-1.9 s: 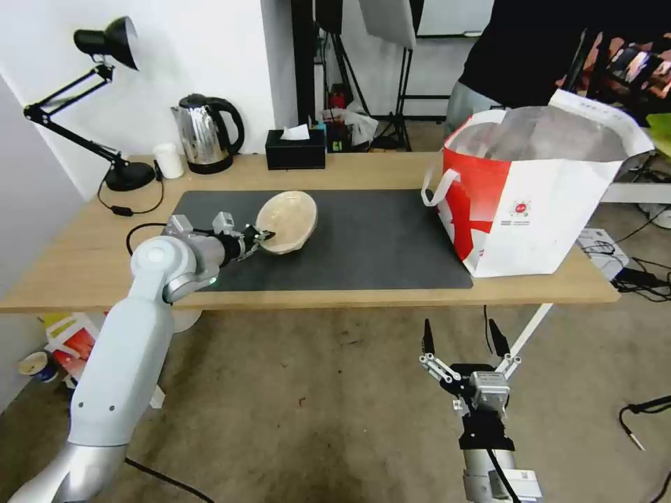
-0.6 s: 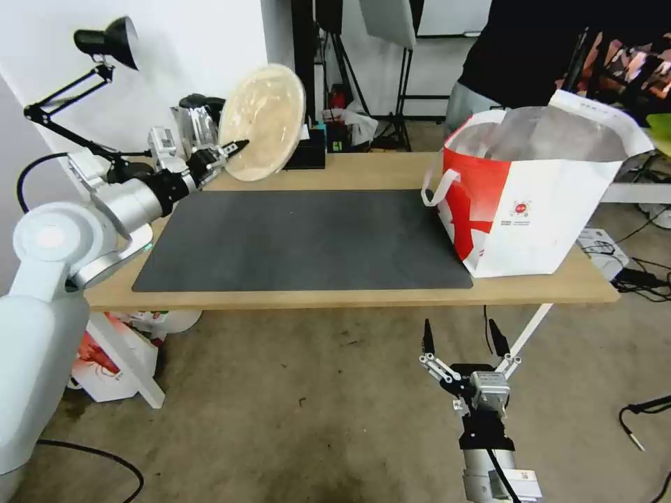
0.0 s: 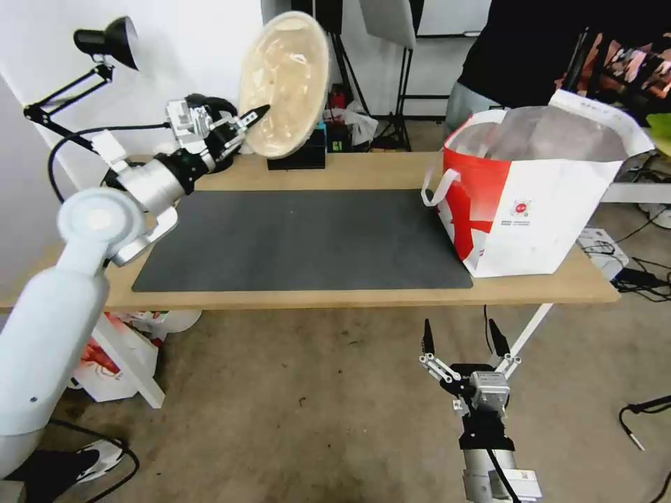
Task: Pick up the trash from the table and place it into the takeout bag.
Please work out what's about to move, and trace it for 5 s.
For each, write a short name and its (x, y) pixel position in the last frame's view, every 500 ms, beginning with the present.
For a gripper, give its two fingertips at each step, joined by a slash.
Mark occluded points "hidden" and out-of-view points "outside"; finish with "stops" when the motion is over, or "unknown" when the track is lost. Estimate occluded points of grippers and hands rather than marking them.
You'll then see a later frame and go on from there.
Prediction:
beige disposable bowl: (284, 85) (326, 78) (372, 118) (360, 104) (355, 91) (379, 86) (404, 87) (432, 70) (468, 63) (494, 83) (484, 95)
robot's left gripper: (271, 108)/(271, 108) (310, 103)/(310, 103) (344, 128)/(344, 128) (337, 123)/(338, 123) (322, 101)/(322, 101) (348, 99)/(348, 99) (376, 96)/(376, 96) (407, 65)/(407, 65) (438, 65)/(438, 65) (465, 89)/(465, 89) (453, 97)/(453, 97)

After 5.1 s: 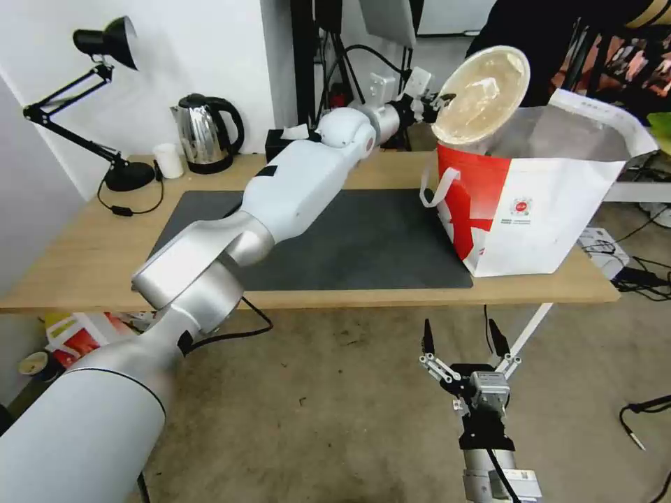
beige disposable bowl: (481, 96) (481, 98) (495, 111) (509, 123) (506, 146) (497, 175) (494, 182) stops
robot's left gripper: (452, 96)/(453, 97) (453, 97)/(453, 97) (468, 109)/(468, 109) (482, 120)/(482, 120) (474, 129)/(484, 136) (467, 126)/(495, 146) (485, 97)/(527, 118) outside/(571, 6) outside outside (115, 34)/(177, 56)

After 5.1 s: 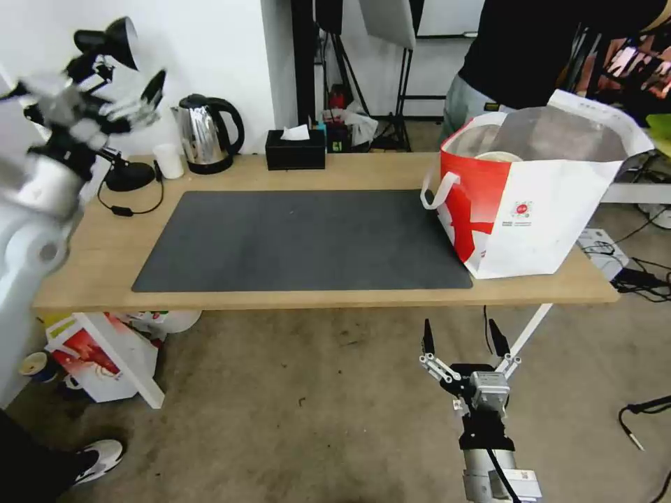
robot's left gripper: (100, 47)/(164, 69) (8, 128)/(91, 139) outside/(78, 180) (66, 245)/(128, 237) (165, 273)/(209, 264) (178, 299)/(230, 294) (194, 330)/(247, 329) (194, 342)/(247, 342) (192, 332)/(245, 332) (192, 327)/(247, 327) (191, 323)/(246, 322)

